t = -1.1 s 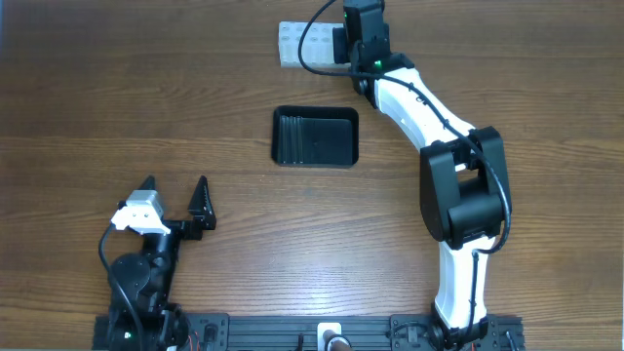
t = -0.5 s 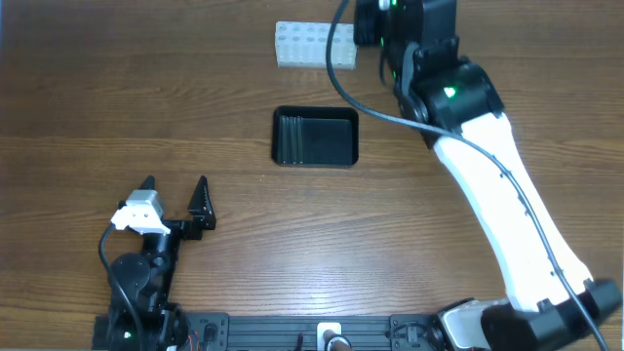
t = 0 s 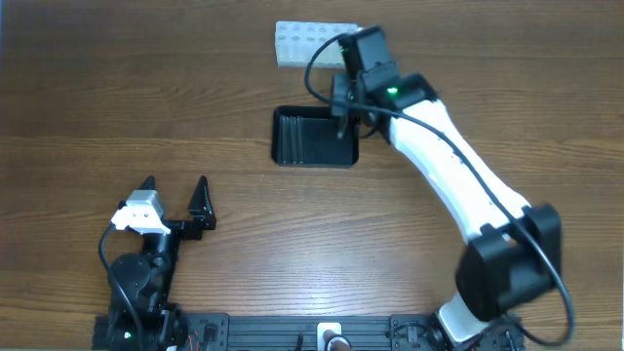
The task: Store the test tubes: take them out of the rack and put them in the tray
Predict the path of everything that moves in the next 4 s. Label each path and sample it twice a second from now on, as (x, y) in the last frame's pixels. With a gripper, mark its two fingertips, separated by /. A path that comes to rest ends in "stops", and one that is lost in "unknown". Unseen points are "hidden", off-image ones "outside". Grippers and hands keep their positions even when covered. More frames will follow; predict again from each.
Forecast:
clear test tube: (342, 124) (331, 141) (331, 141) (331, 141) (337, 143) stops
robot's right gripper: (346, 94)/(348, 94) (332, 108)/(335, 109) (327, 111)/(338, 112) (330, 90)/(353, 90) (463, 66)/(535, 68) (450, 158)/(512, 162) (439, 172)/(493, 177) stops

